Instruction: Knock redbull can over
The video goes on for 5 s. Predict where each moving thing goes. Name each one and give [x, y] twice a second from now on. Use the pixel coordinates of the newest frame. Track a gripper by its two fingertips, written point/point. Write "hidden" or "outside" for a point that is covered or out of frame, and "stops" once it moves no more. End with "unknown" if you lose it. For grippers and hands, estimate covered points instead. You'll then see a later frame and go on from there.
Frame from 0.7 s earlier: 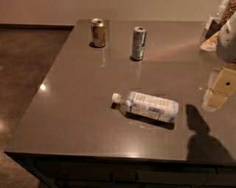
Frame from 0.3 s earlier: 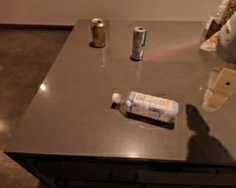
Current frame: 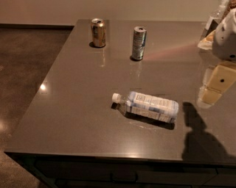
robot gripper with tan fingers: [203, 105]/[201, 93] [185, 91]/[184, 80] [171, 77]/[171, 68] [159, 64]/[160, 58] [153, 57]/[153, 51] [146, 51]/[146, 46] [139, 49]/[139, 44] [133, 46]/[132, 43] [130, 45]/[128, 43] [128, 45]/[124, 43] [128, 44]/[125, 41]

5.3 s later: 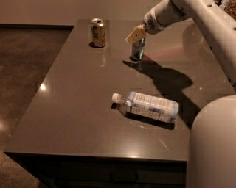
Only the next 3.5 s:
silver and blue Red Bull can: [139, 43] [138, 43] [141, 39] [146, 47] [146, 52] [145, 58] [142, 64] [140, 70]
robot gripper with tan fingers: [129, 43]/[126, 40] [130, 39]/[129, 35] [131, 35]/[129, 31] [136, 46]/[135, 40] [136, 53]/[136, 47] [135, 60]/[135, 54] [134, 68]/[134, 60] [133, 75]/[133, 66]

